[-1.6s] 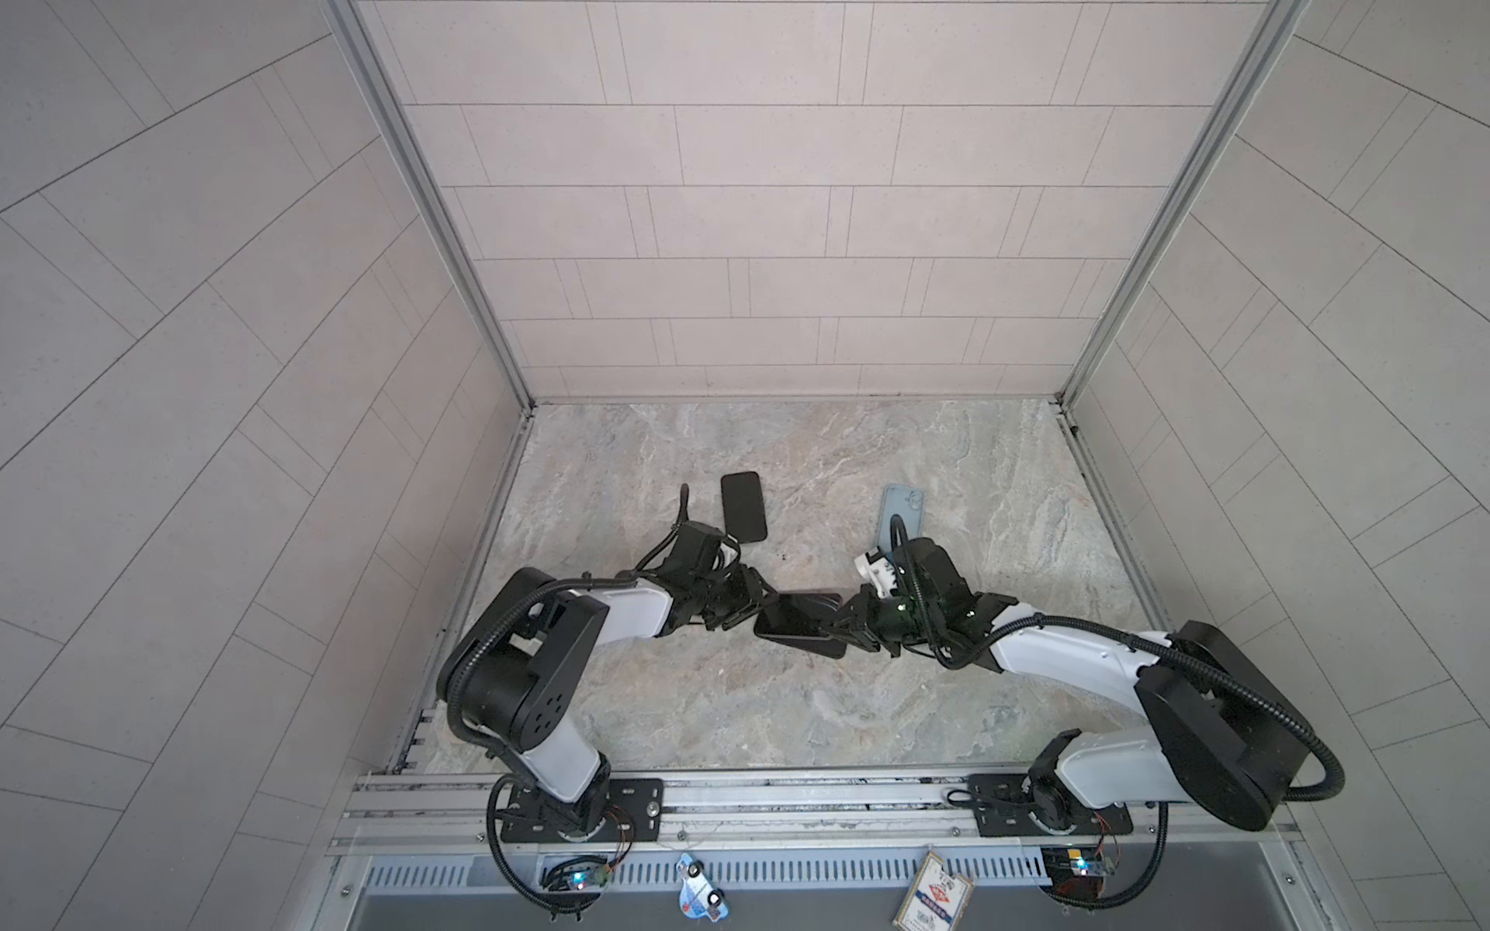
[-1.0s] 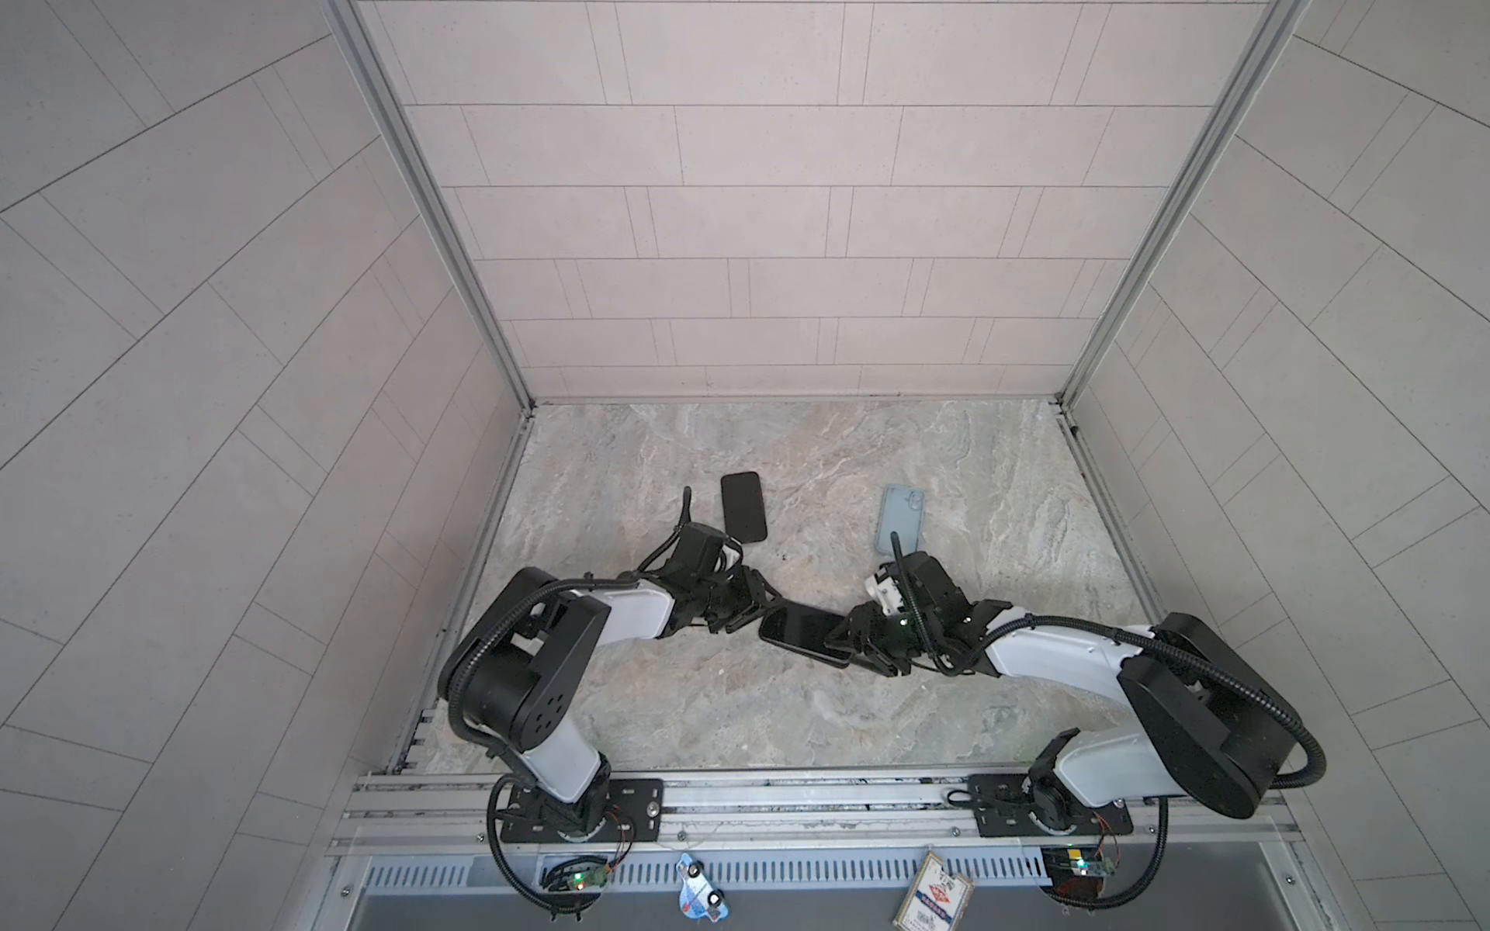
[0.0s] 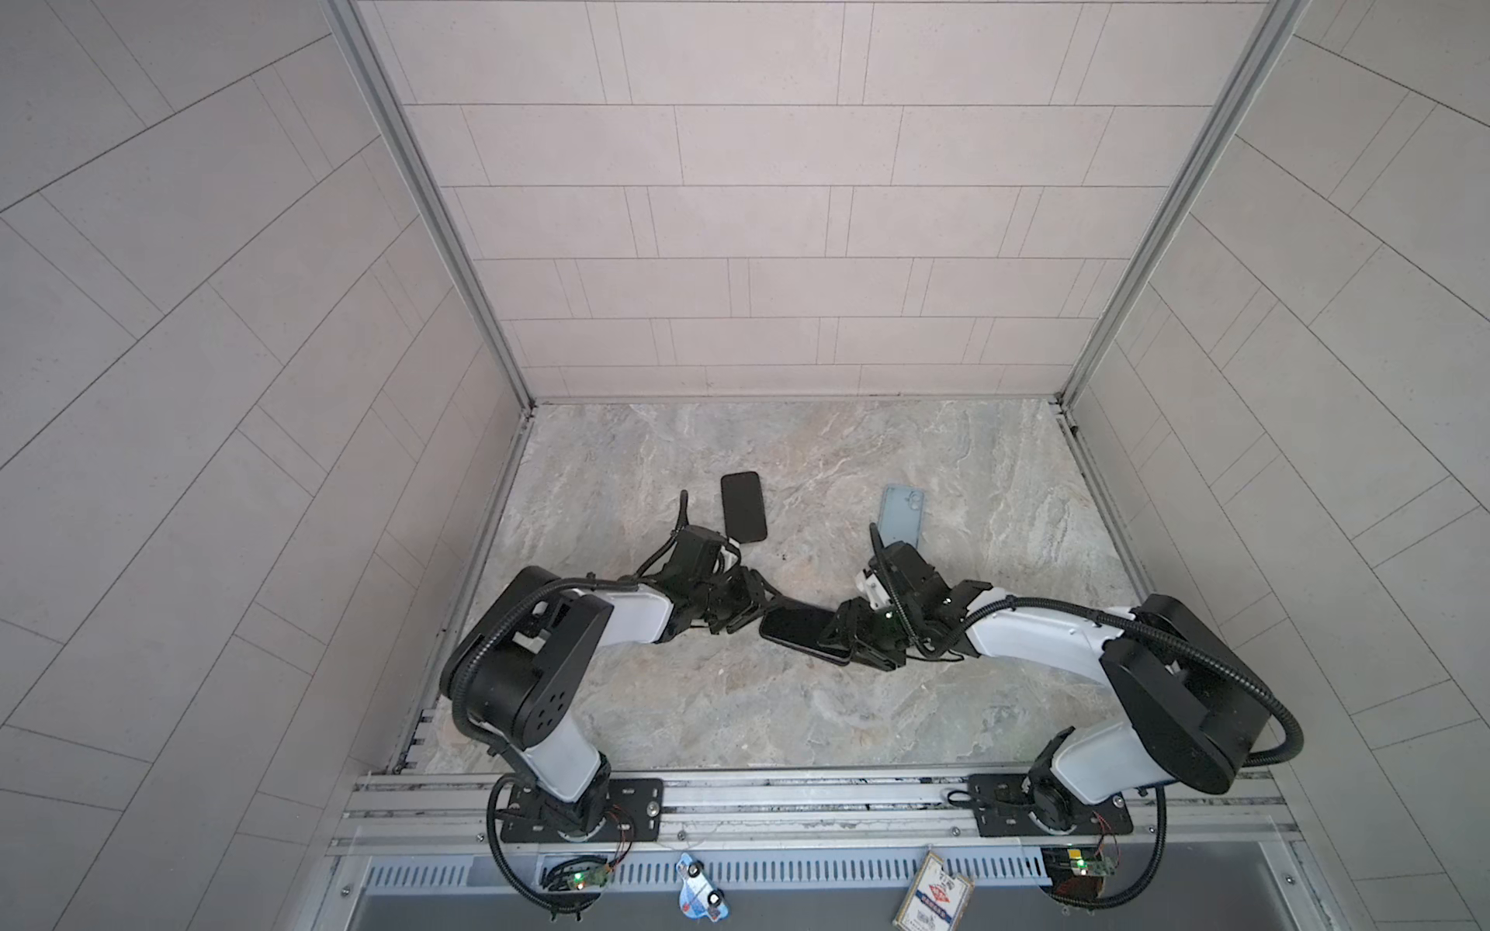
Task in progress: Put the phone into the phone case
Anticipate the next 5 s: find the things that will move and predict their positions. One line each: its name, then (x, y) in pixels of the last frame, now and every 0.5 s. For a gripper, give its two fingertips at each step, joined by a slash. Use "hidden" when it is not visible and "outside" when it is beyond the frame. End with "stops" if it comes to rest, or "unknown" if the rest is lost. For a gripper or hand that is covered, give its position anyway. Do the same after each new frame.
right gripper: (831, 624)/(838, 645) (828, 621)/(835, 642) (830, 622)/(837, 641) (841, 628)/(847, 644) (862, 635)/(864, 651) (869, 643)/(869, 659) (867, 645)/(867, 661) (866, 645)/(866, 661) (861, 643)/(861, 659) (852, 639)/(852, 657) (850, 638)/(850, 656)

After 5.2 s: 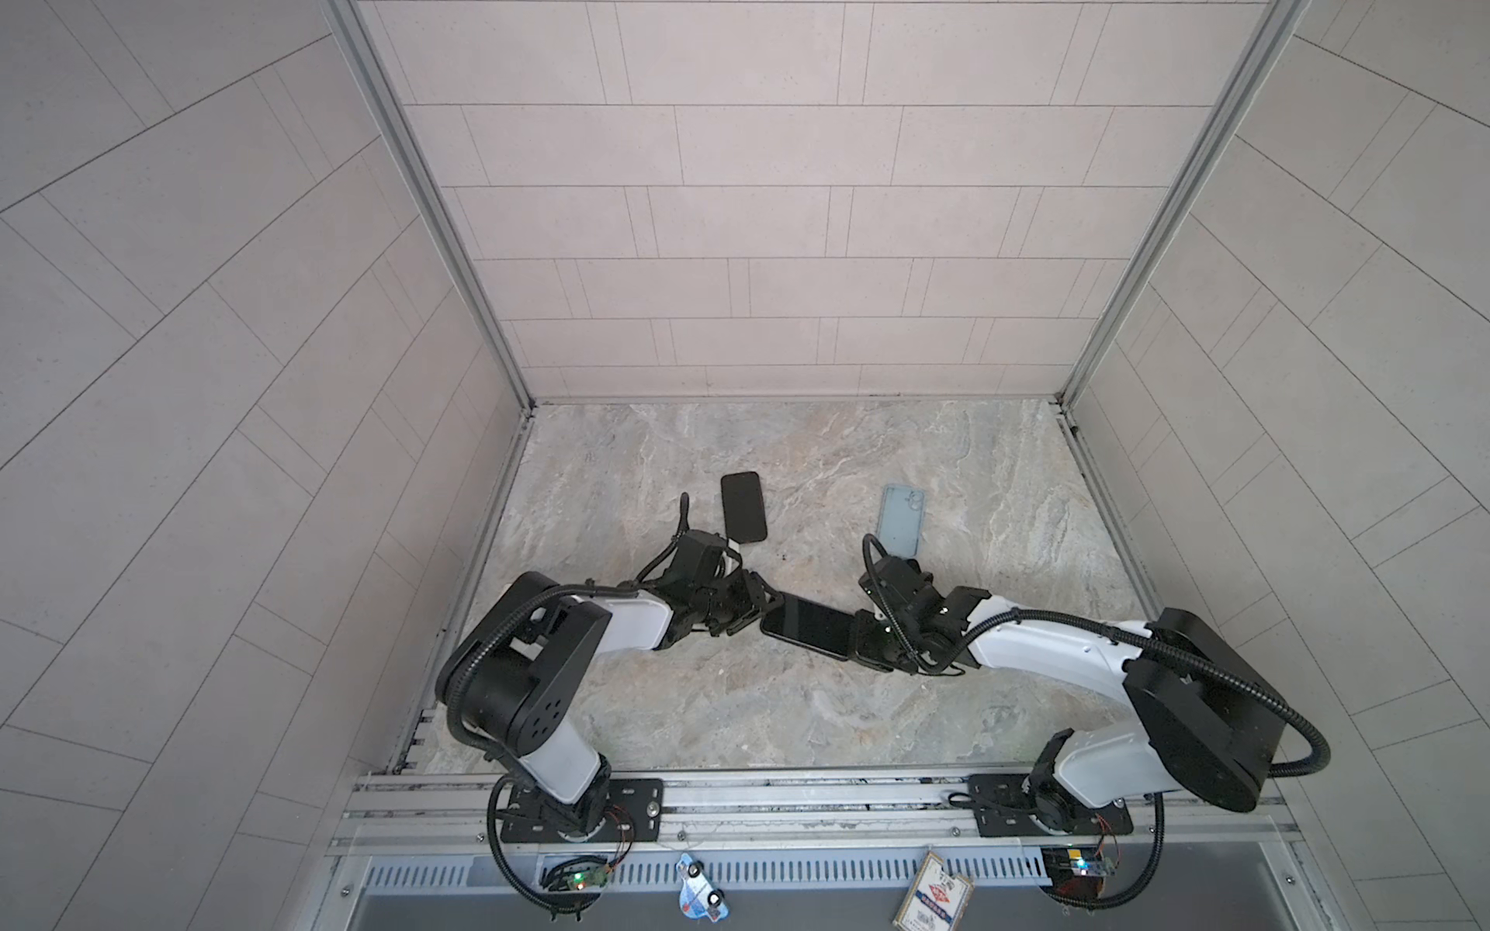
right gripper: (850, 638)/(850, 656) (869, 632)/(873, 653) (897, 609)/(907, 641) (913, 610)/(924, 648) (884, 632)/(893, 665) (876, 647)/(883, 679) (895, 654)/(898, 683) (890, 655)/(891, 680) (873, 649)/(871, 670) stops

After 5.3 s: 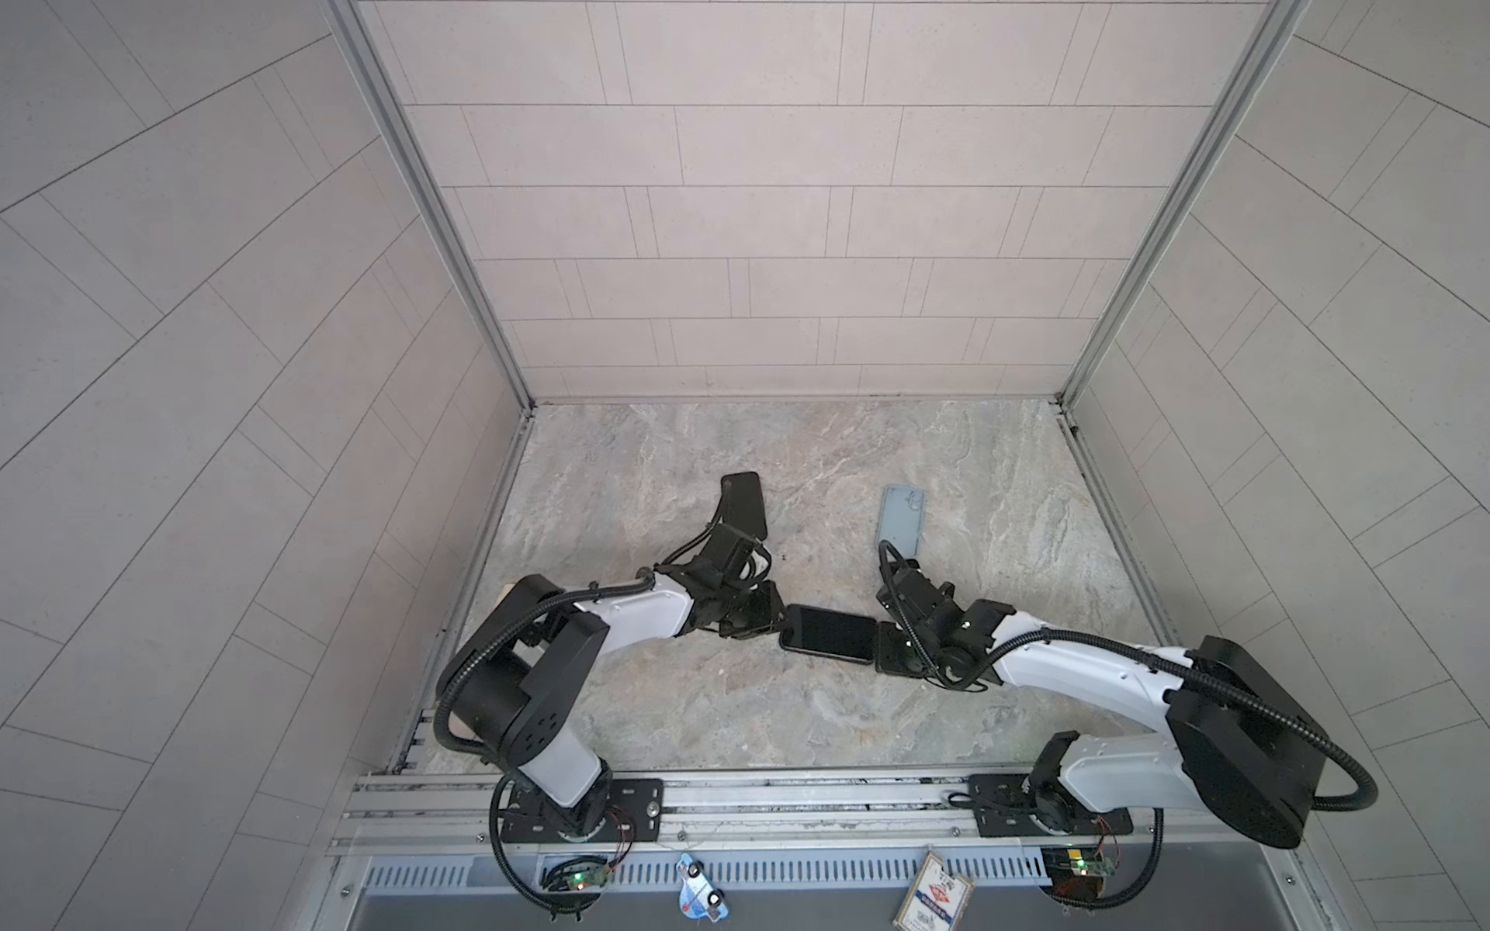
right gripper: (878, 652)/(875, 670) (878, 649)/(878, 666) (874, 646)/(876, 662) (870, 644)/(872, 661) (866, 643)/(868, 661) (864, 642)/(866, 661) (862, 645)/(865, 664) (860, 646)/(863, 664) (859, 643)/(861, 660) (857, 640)/(859, 657) (859, 622)/(863, 639)

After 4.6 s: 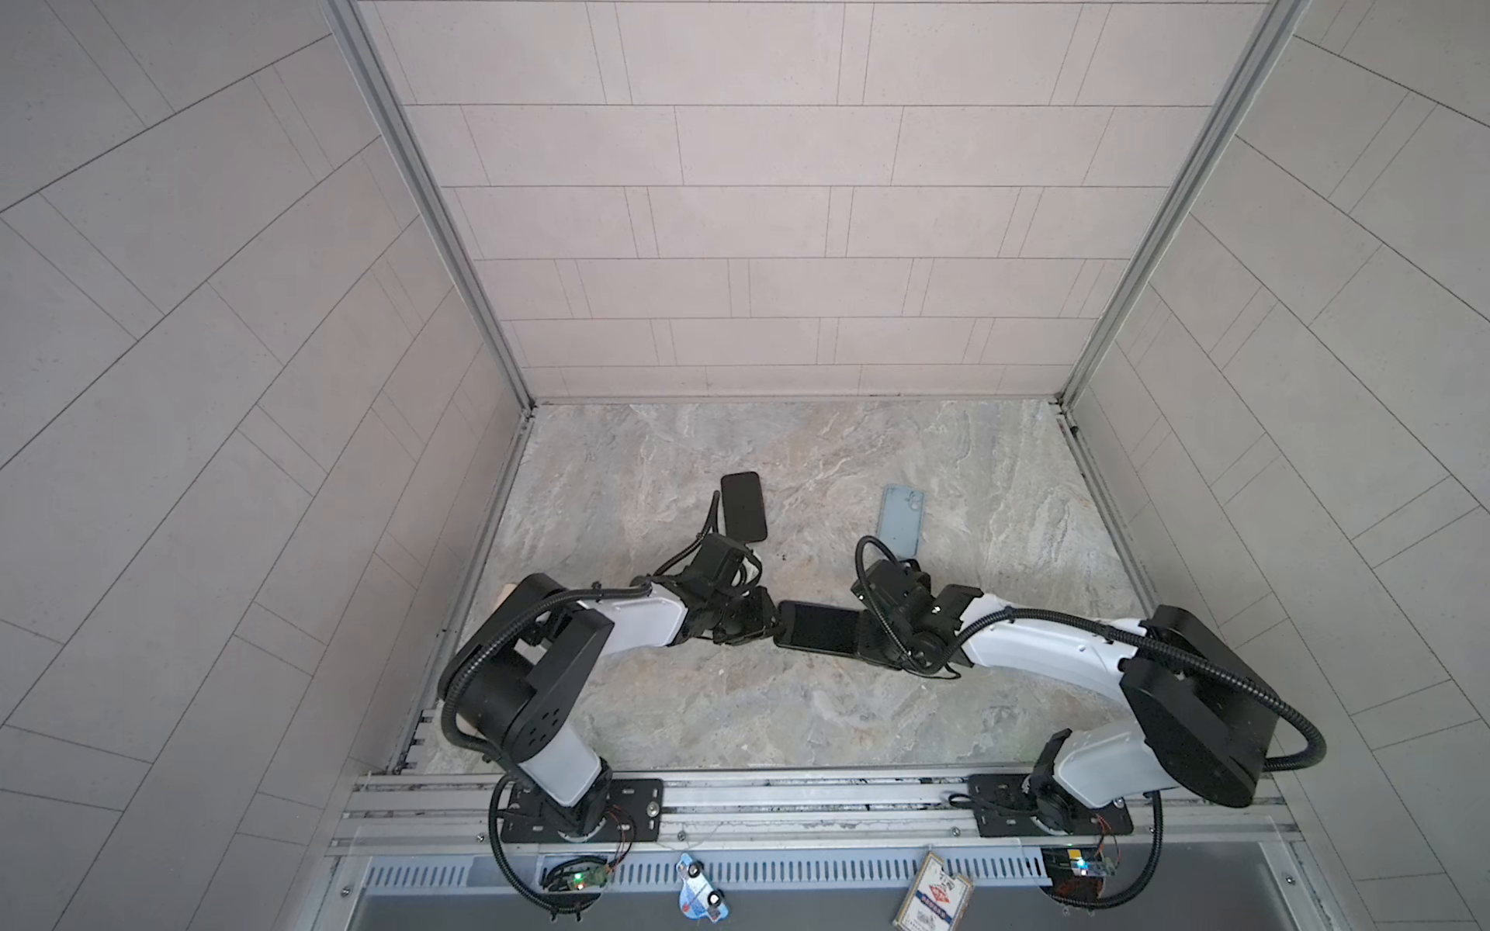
right gripper: (857, 640)/(859, 656) (859, 618)/(864, 634) (861, 600)/(868, 617) (861, 601)/(869, 618) (861, 605)/(870, 621) (859, 607)/(866, 623) (853, 618)/(860, 634) (864, 626)/(870, 642) stops

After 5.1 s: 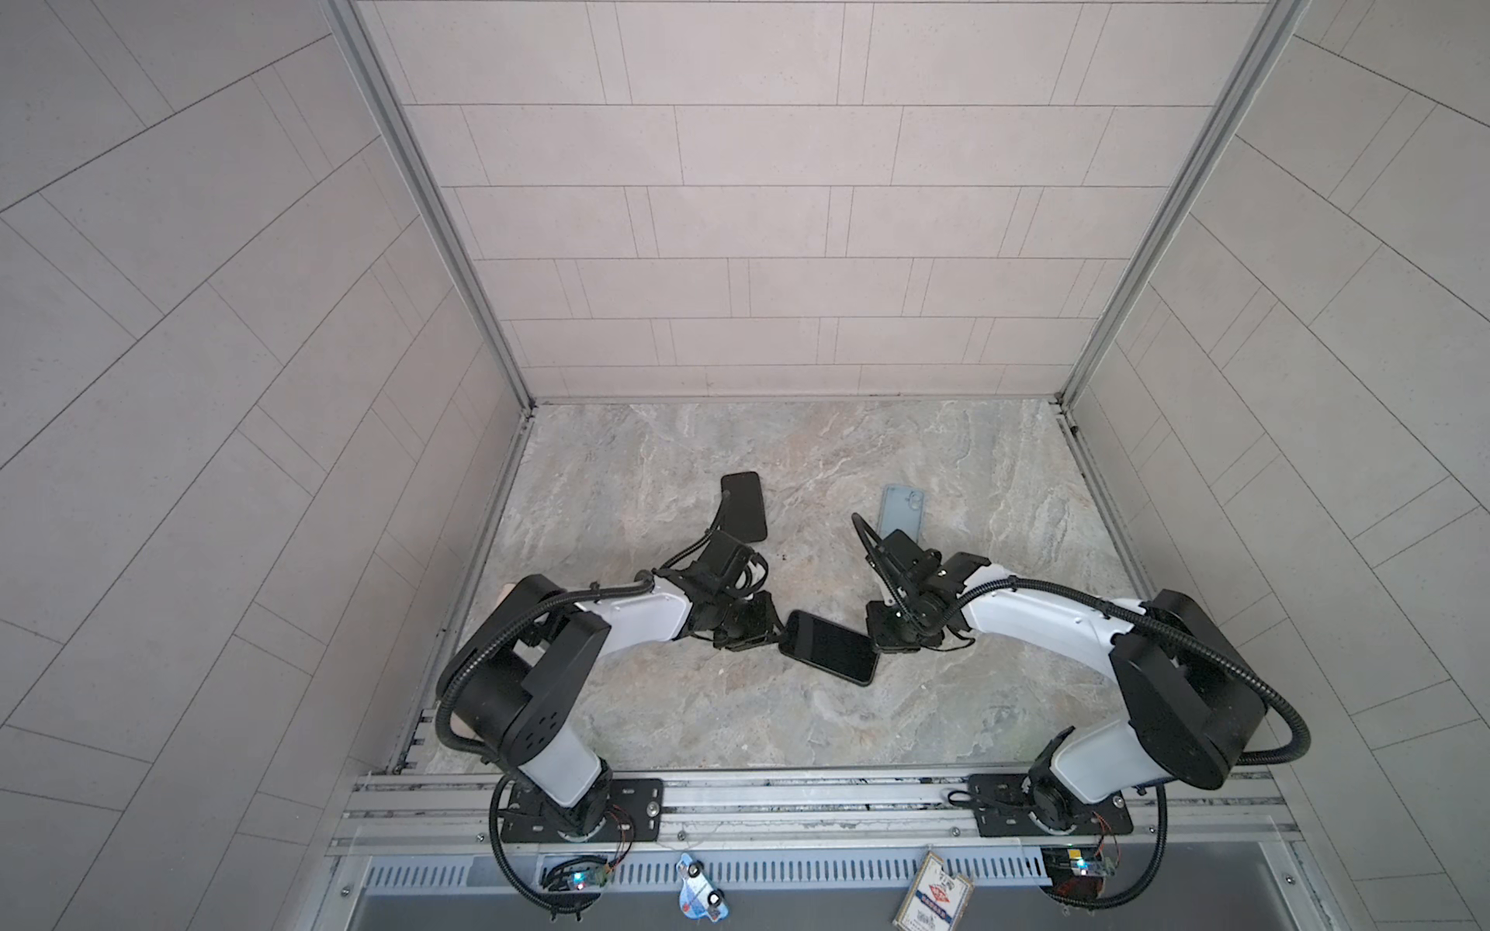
black phone: (829, 647) (827, 647) (824, 647) (824, 647) (824, 647) (824, 647) (824, 647) (824, 647) (824, 647) (822, 611) (812, 533)
black phone case: (829, 647) (827, 647) (824, 647) (824, 647) (824, 647) (824, 647) (824, 647) (824, 647) (824, 647) (822, 612) (812, 535)
left gripper: (785, 626)/(778, 640) (784, 626)/(777, 640) (782, 625)/(776, 637) (781, 618)/(776, 627) (749, 580)/(741, 591) (673, 589)/(663, 608) stops
right gripper: (871, 633)/(878, 649) (856, 634)/(862, 651) (845, 633)/(851, 652) (843, 634)/(853, 659) (816, 650)/(837, 673) (804, 681)/(825, 705) (815, 641)/(835, 672) (801, 661)/(822, 694) (790, 672)/(812, 708) (791, 626)/(822, 647) (787, 547)/(838, 543)

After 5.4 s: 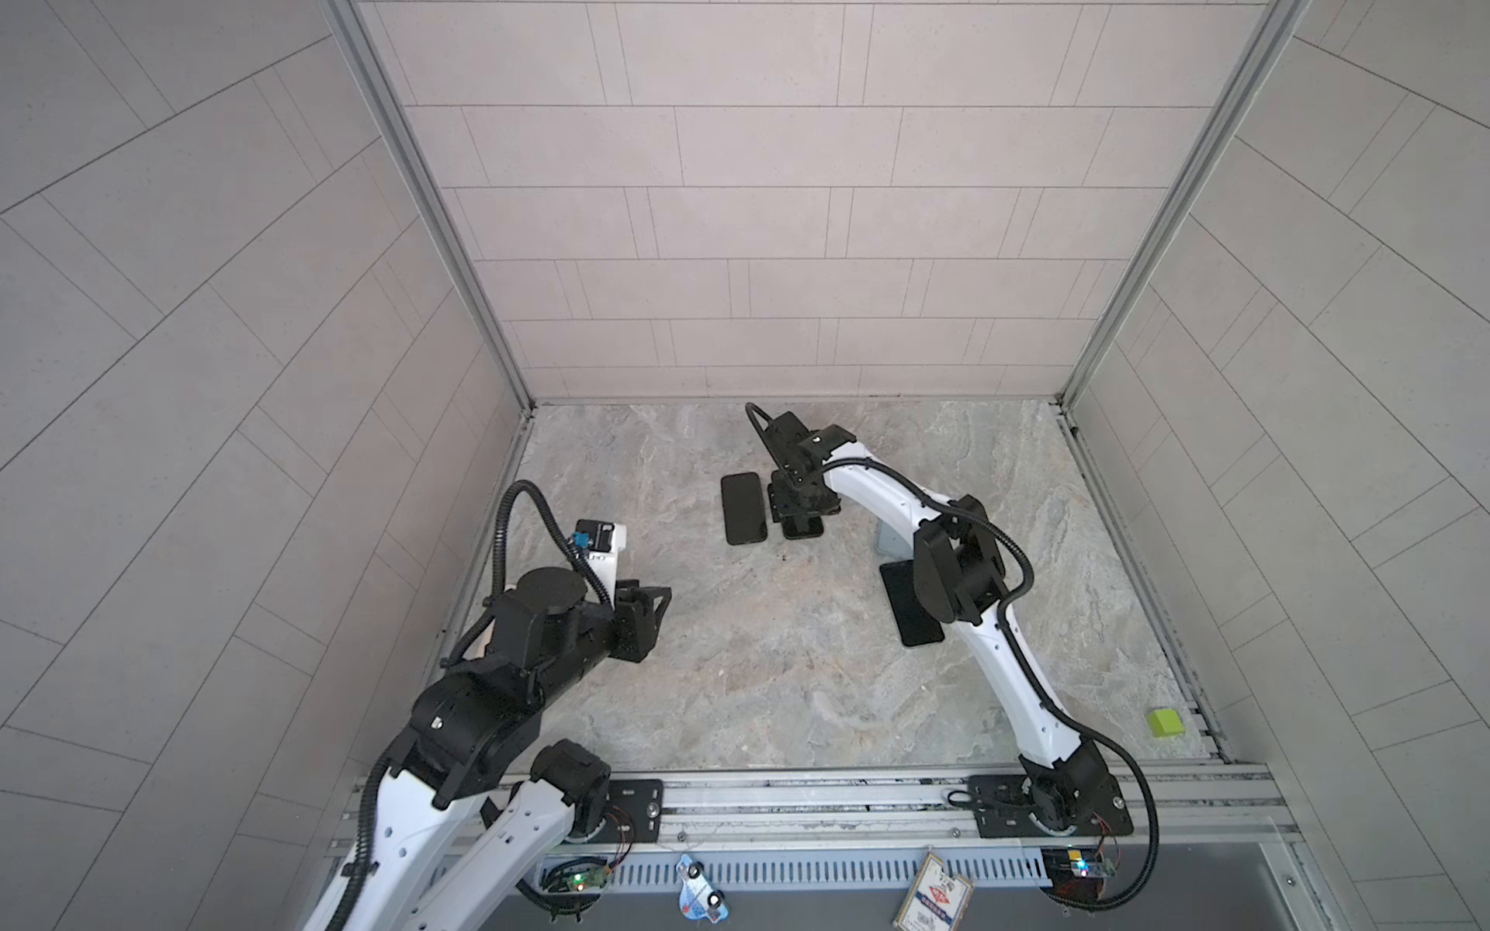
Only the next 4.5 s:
light blue phone case: (899, 521) (899, 521) (899, 521) (897, 521) (871, 517) (827, 586) (801, 644) stops
left gripper: (673, 589)/(663, 607) (675, 589)/(666, 607) (675, 589)/(666, 607) (675, 589)/(666, 607) (698, 590)/(690, 606) (720, 593)/(713, 605) (728, 594)/(719, 605) stops
right gripper: (773, 517)/(827, 512) (803, 498)/(852, 505) (882, 515)/(902, 523) (900, 522)/(912, 533) (879, 525)/(888, 538) (839, 580)/(854, 603) (811, 622)/(838, 649) (845, 602)/(864, 628) (876, 612)/(914, 618) (887, 614)/(937, 609)

